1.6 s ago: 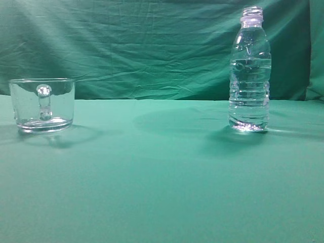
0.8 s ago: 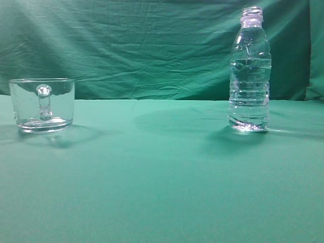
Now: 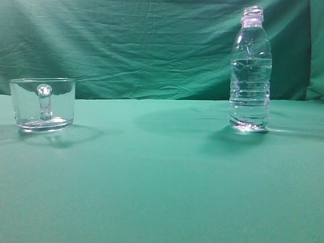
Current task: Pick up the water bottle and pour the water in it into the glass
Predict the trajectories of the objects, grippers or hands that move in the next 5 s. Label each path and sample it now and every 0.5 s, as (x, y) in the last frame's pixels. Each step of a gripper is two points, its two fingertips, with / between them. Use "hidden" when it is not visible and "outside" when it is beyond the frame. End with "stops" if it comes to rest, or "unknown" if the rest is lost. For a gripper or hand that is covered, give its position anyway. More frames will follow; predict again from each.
robot's right gripper: outside outside outside outside (266, 22)/(305, 26) (243, 63)/(280, 66) (228, 86)/(262, 89) (227, 88)/(254, 89) (229, 88)/(251, 89) stops

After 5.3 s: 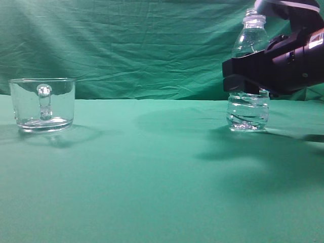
clear plastic water bottle: (250, 72) (237, 46) (224, 21) (157, 13) (119, 30) (100, 51) (93, 51) (90, 60) (92, 64) (95, 65) (97, 64)
robot's right gripper: (232, 89)/(249, 90) (224, 78)/(239, 76) (209, 43)/(221, 38) (149, 33)/(161, 27) (119, 56)/(127, 46) (102, 72)/(109, 61) (98, 72)/(101, 58) (96, 82)/(96, 68) (100, 85)/(97, 70) (105, 83)/(100, 68) (108, 83)/(103, 69)

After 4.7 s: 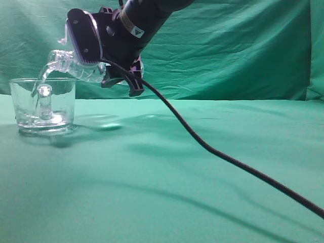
clear plastic water bottle: (97, 65) (96, 64) (96, 62) (103, 46) (138, 0) (190, 2) (250, 11) (266, 29) (268, 49) (269, 69) (276, 70)
robot's right gripper: (106, 83)/(101, 69) (108, 83)/(103, 69) (103, 83)/(105, 69) (101, 63)/(112, 54) (127, 3)/outside outside (239, 27)/(251, 30) (262, 43)/(276, 44) (256, 84)/(270, 84) (249, 89)/(262, 88) (256, 88)/(271, 88)

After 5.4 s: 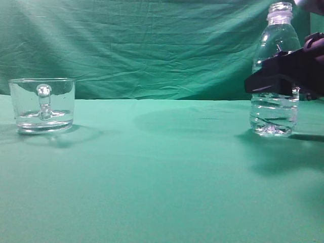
robot's right gripper: (256, 88)/(271, 90) (248, 91)/(280, 96) (255, 41)/(287, 47) outside outside stops

